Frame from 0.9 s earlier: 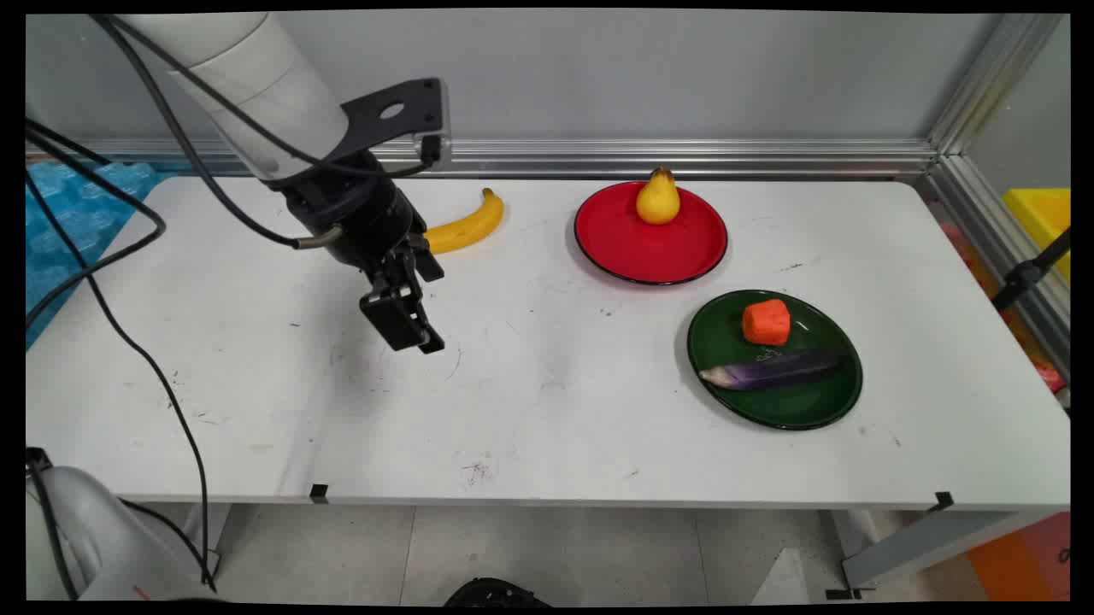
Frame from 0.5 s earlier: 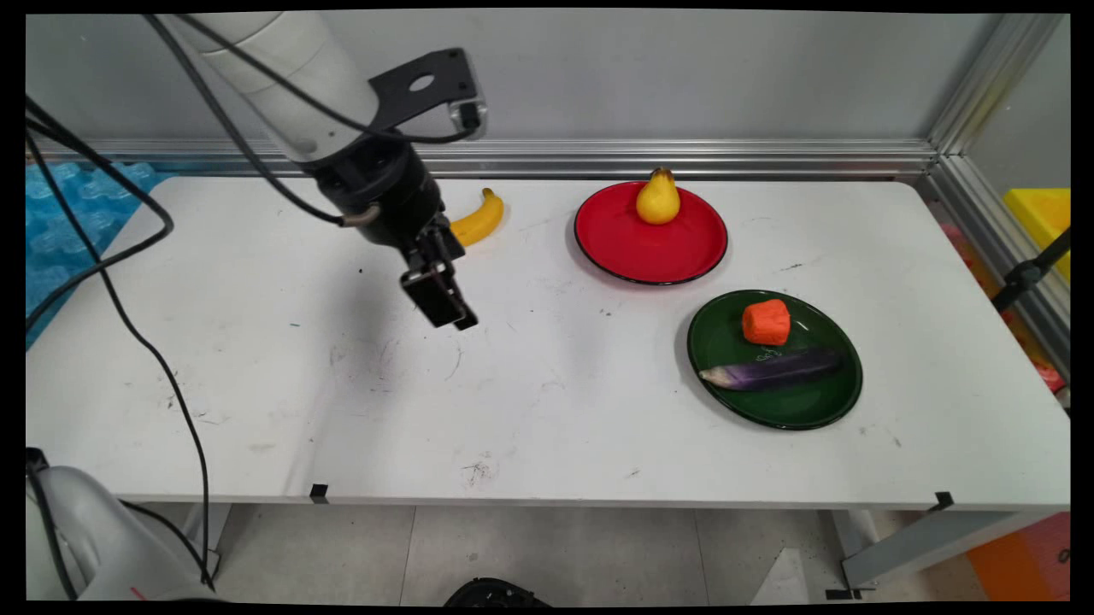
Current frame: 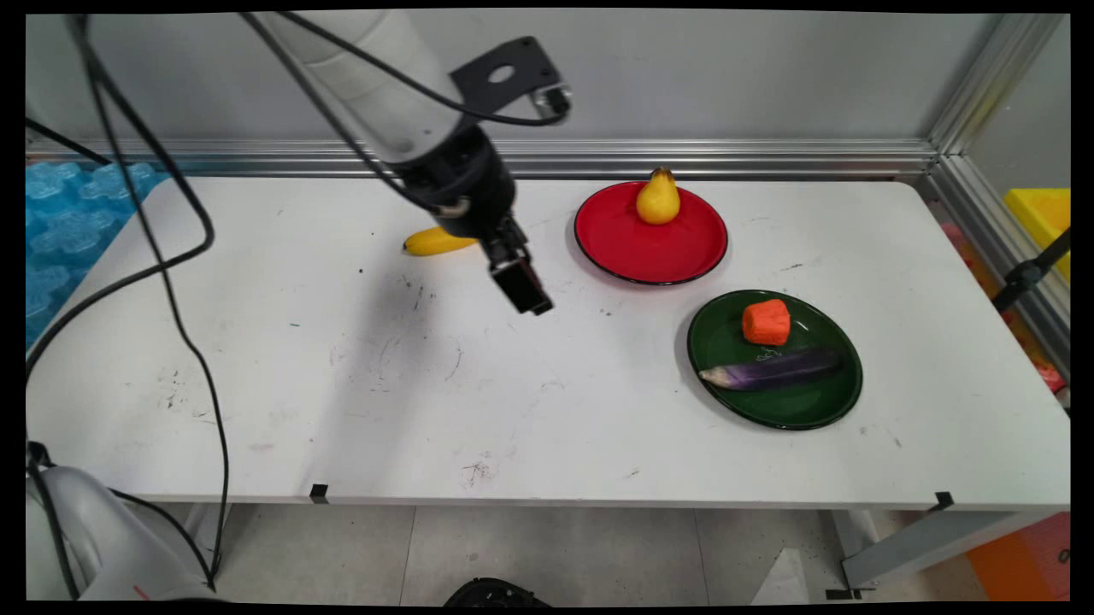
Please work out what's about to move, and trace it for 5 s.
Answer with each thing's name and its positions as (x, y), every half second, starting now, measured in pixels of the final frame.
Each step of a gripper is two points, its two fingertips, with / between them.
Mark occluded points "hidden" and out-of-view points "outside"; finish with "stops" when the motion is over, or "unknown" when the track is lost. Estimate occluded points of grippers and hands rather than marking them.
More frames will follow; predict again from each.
orange carrot piece: (766, 323) (766, 323) (766, 323) (766, 323) (766, 323) (766, 323) (766, 323) (744, 311) (708, 291) (657, 283) (616, 301)
black robot gripper: (542, 307)/(518, 241) (627, 313)/(604, 247) (701, 325)/(680, 256) (748, 338)/(731, 269) (767, 343)/(753, 280) (771, 342)/(758, 290) (776, 342)/(764, 300) (757, 331)/(746, 293) (721, 313)/(712, 273) (668, 307)/(660, 268) (624, 325)/(619, 286)

